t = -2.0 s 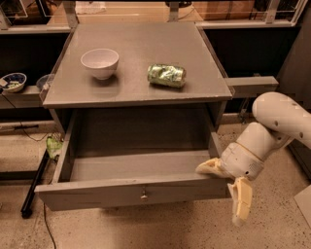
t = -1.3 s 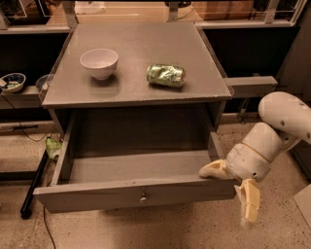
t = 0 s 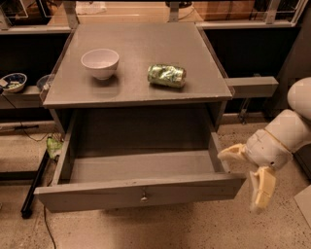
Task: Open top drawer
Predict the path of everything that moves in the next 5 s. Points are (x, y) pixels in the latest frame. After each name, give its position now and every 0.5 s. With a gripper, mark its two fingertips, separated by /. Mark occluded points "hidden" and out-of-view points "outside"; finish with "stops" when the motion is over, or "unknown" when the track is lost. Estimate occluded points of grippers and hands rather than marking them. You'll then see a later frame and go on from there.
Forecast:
robot gripper: (219, 156)/(255, 211) (210, 139)/(235, 186) (209, 137)/(233, 183) (205, 149)/(234, 199) (200, 160)/(234, 211) (195, 153)/(218, 202) (193, 151)/(212, 199) (192, 158)/(215, 204) (189, 165)/(214, 211) (191, 168)/(223, 217) (192, 171)/(232, 223)

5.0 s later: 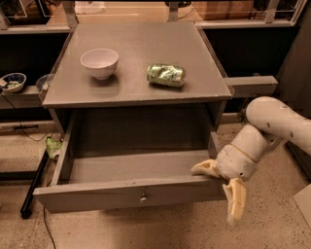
robot gripper: (192, 171)/(232, 223) (195, 173)/(240, 227) (196, 173)/(244, 229) (198, 174)/(246, 229) (199, 176)/(251, 230) (202, 178)/(255, 232) (208, 176)/(259, 234) (213, 174)/(263, 236) (215, 167)/(258, 231) (213, 163)/(249, 224) (206, 167)/(239, 225)

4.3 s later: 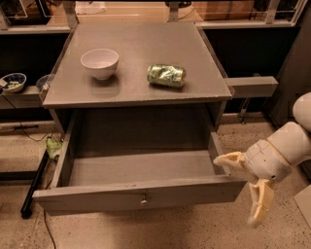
robot gripper: (215, 161)/(252, 224) (208, 165)/(242, 225) (202, 169)/(233, 226) (197, 172)/(223, 225) (196, 173)/(213, 220) (196, 173)/(203, 205) (195, 174)/(201, 199) (195, 174)/(201, 198) (195, 174)/(201, 196) (195, 174)/(201, 195) (196, 174)/(202, 194)

